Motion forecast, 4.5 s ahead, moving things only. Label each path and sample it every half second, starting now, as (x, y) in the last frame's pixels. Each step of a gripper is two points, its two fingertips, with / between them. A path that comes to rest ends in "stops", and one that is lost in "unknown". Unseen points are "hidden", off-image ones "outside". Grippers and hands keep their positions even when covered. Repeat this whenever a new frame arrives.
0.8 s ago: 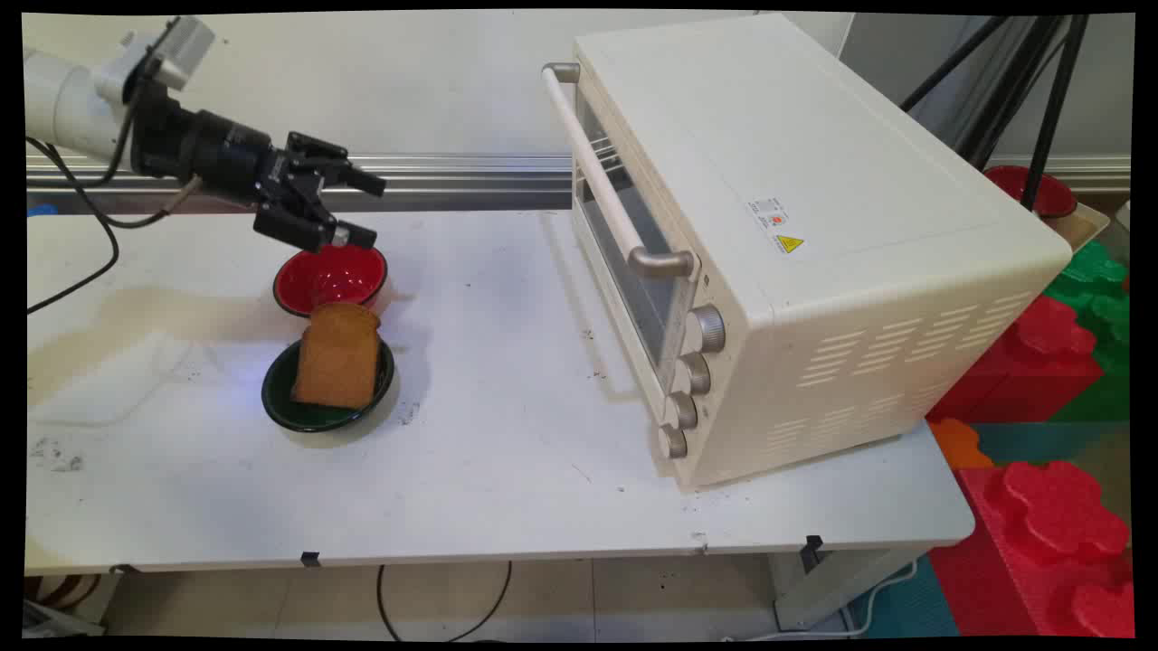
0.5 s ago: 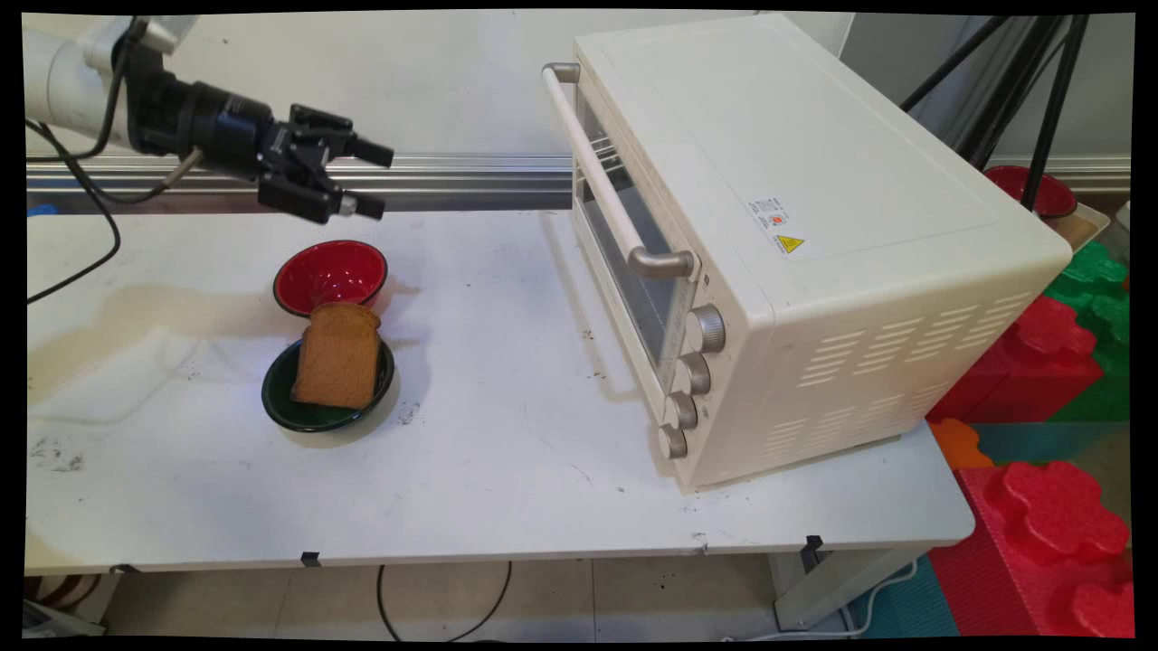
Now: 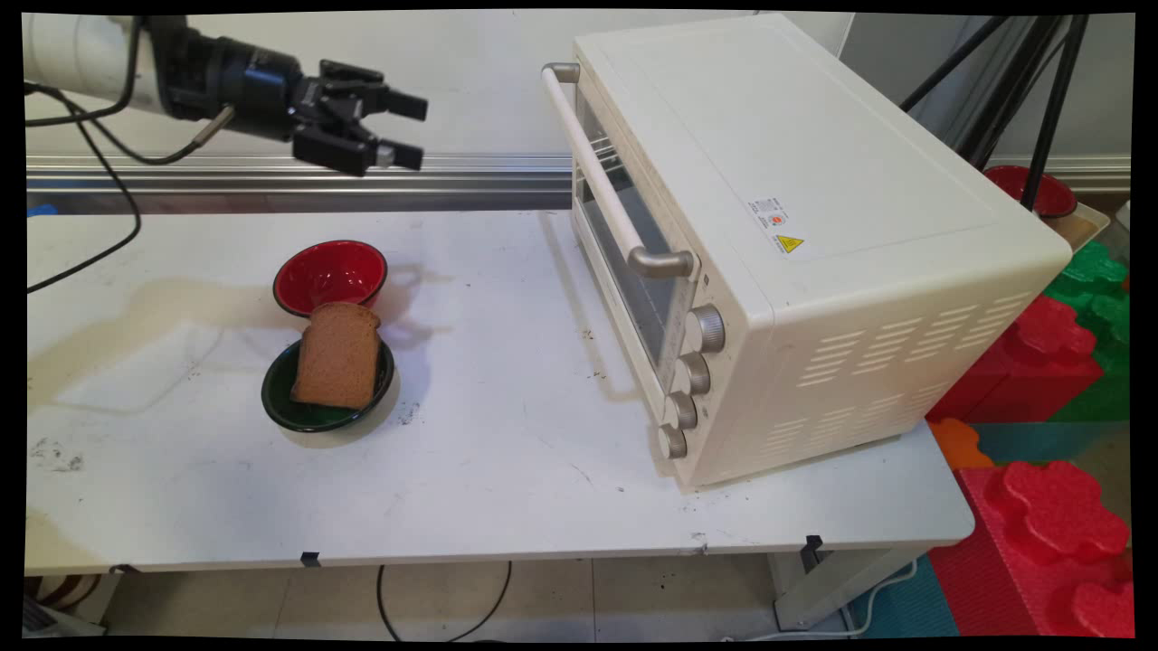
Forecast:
toaster oven glass door with handle: (622, 231) (622, 231) (622, 231) (622, 231) (622, 231) (612, 233) (590, 240) (565, 252) (542, 269) (527, 288)
black two-finger gripper: (427, 110)/(422, 159) (485, 76)/(484, 124) (541, 69)/(546, 110) (577, 104)/(575, 119) (596, 127)/(591, 137) (587, 140)/(582, 149) (553, 164)/(546, 173) (515, 196)/(508, 205) (477, 236)/(470, 245) (451, 273)/(445, 282)

